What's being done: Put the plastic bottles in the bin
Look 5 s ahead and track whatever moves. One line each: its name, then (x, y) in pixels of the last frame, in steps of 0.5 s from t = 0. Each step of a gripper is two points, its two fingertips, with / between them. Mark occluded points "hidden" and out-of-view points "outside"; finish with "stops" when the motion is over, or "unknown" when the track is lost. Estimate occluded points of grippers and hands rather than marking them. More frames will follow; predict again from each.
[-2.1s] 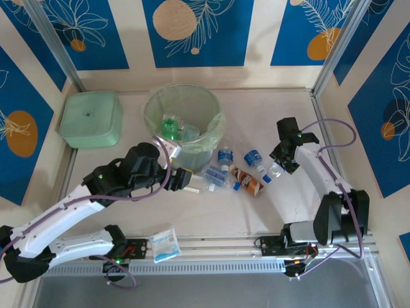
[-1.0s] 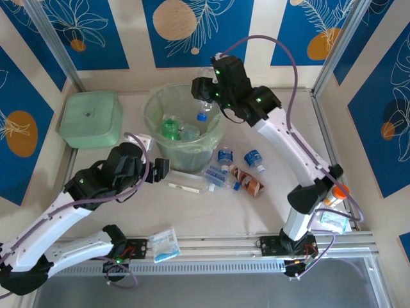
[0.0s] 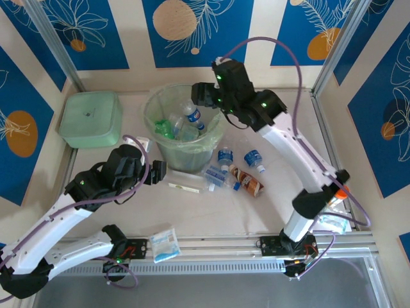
blue-label bottle with white cap: (250, 155) (250, 155) (250, 155) (250, 155) (250, 155) (249, 157) (253, 156) (251, 141) (229, 111) (213, 116) (197, 122)
robot's left gripper: (142, 159)/(162, 163) (143, 162)/(162, 166) (144, 173)/(163, 177) (143, 177)/(161, 180) (142, 173)/(161, 175) stops
robot's right gripper: (198, 91)/(218, 90) (242, 120)/(261, 125) (247, 142)/(265, 149) (241, 140)/(260, 147) (237, 136)/(256, 140) (237, 147)/(255, 149) (244, 154)/(259, 156) (249, 135)/(264, 137) (212, 90)/(229, 90) (167, 94)/(184, 92) (163, 103)/(182, 100)

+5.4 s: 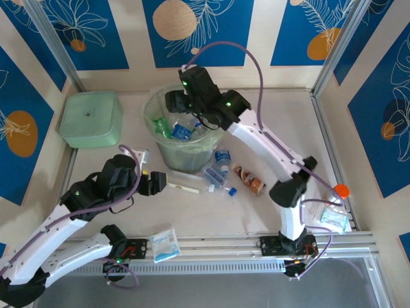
brown coffee bottle: (249, 179) (246, 181) (245, 182) (244, 182) (241, 183) (240, 183) (240, 183) (241, 182) (243, 180) (244, 170) (214, 171)
robot's left gripper: (147, 173)/(164, 175) (171, 167)/(188, 173) (206, 169)/(225, 180) (207, 177)/(226, 187) (221, 179)/(240, 190) (237, 179)/(255, 190) (223, 173)/(243, 185) (189, 165)/(210, 173) (181, 165)/(201, 171) (177, 160)/(198, 166) (187, 148)/(207, 153)
robot's right gripper: (172, 99)/(191, 95) (263, 117)/(281, 126) (269, 160)/(280, 168) (256, 175)/(266, 181) (260, 181)/(268, 187) (290, 171)/(299, 181) (264, 167)/(279, 177) (237, 181)/(254, 185) (235, 185)/(248, 188) (243, 168)/(255, 170) (208, 181)/(218, 175)

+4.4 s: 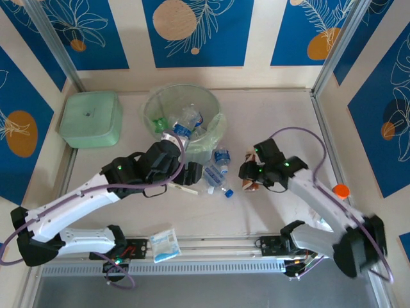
brown coffee bottle: (250, 170) (218, 171) (204, 171) (201, 169) (195, 158) (183, 138) (171, 118) (165, 122) (163, 126) (164, 125) (166, 124)
robot's left gripper: (178, 162)/(198, 168) (185, 149)/(205, 154) (192, 149)/(206, 152) (196, 149)/(202, 150) (169, 100)/(177, 101) (156, 89)/(164, 88) (157, 97)/(175, 95) (159, 89)/(166, 88) (159, 92)/(161, 92) (136, 100)/(137, 100) (143, 106)/(144, 106)
robot's right gripper: (244, 174)/(257, 178) (215, 178)/(225, 173) (200, 178)/(210, 171) (198, 180)/(208, 172) (211, 172)/(226, 161) (222, 176)/(238, 167) (241, 172)/(258, 166) (239, 172)/(255, 167) (239, 171)/(256, 166) (235, 171)/(252, 166) (237, 167)/(255, 164)

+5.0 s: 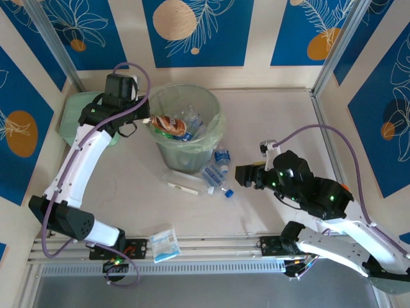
blue-label bottle with white cap: (222, 153) (222, 153) (222, 153) (227, 150) (243, 150) (246, 147) (251, 132) (257, 122) (251, 107) (215, 80) (190, 89)
robot's left gripper: (143, 106)/(144, 106) (141, 102)/(145, 101) (124, 119)/(128, 118) (118, 148)/(125, 147) (124, 164)/(132, 163) (123, 164)/(131, 162) (120, 163)/(129, 161) (118, 164)/(127, 162) (123, 161)/(132, 159) (127, 151)/(135, 149) (128, 153)/(136, 151)
robot's right gripper: (237, 167)/(255, 164) (239, 163)/(259, 171) (224, 156)/(244, 162) (225, 156)/(241, 161) (235, 155)/(249, 161) (237, 154)/(248, 159) (243, 135)/(255, 140) (248, 126)/(261, 131) (244, 112)/(258, 116) (205, 85)/(219, 85) (176, 97)/(190, 93)

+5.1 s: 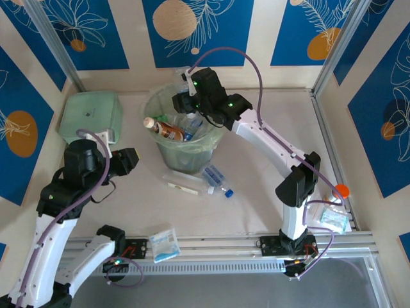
blue-label bottle with white cap: (188, 130) (189, 133) (188, 138) (186, 142) stops
blue-label bottle with white cap: (186, 92) (190, 120) (191, 124) (193, 129) stops
clear water bottle with blue cap: (216, 178) (216, 178) (216, 178) (216, 178) (216, 178) (216, 178) (216, 178) (217, 178) (226, 171) (241, 157) (248, 143)
robot's right gripper: (179, 100)/(193, 95) (181, 106)/(200, 99) (190, 97)/(207, 92) (196, 123)/(205, 121) (192, 123)/(206, 118) (220, 164)/(241, 158) (220, 179)/(239, 177) (213, 185)/(230, 183) (219, 184)/(230, 183) (243, 178)/(255, 177) (242, 148)/(255, 147)

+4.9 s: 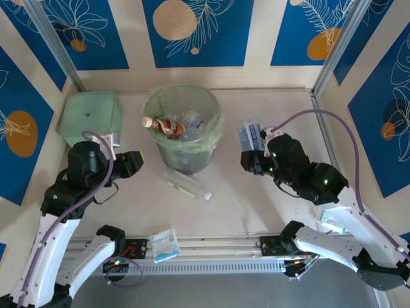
clear water bottle with blue cap: (252, 145) (230, 136) (207, 127) (189, 120) stops
clear square bottle with white cap: (186, 185) (186, 185) (186, 185) (186, 185) (186, 185) (186, 185) (185, 184) (185, 184) (182, 184) (180, 184) (180, 179)
robot's left gripper: (133, 156)/(142, 154) (135, 161)/(144, 159) (136, 161)/(144, 159) (136, 161)/(145, 159) (135, 161)/(145, 159) (131, 164)/(144, 159) (132, 167)/(143, 162) (134, 168)/(144, 164) (136, 167)/(146, 164) (134, 168)/(151, 161) (147, 158)/(159, 150)
robot's right gripper: (245, 154)/(258, 153) (221, 125)/(234, 122) (192, 103)/(204, 99) (190, 104)/(209, 98) (212, 150)/(233, 138) (211, 198)/(227, 189) (201, 200)/(215, 192) (200, 200)/(211, 193) (200, 201)/(205, 197) (200, 209)/(205, 204) (206, 195)/(212, 190)

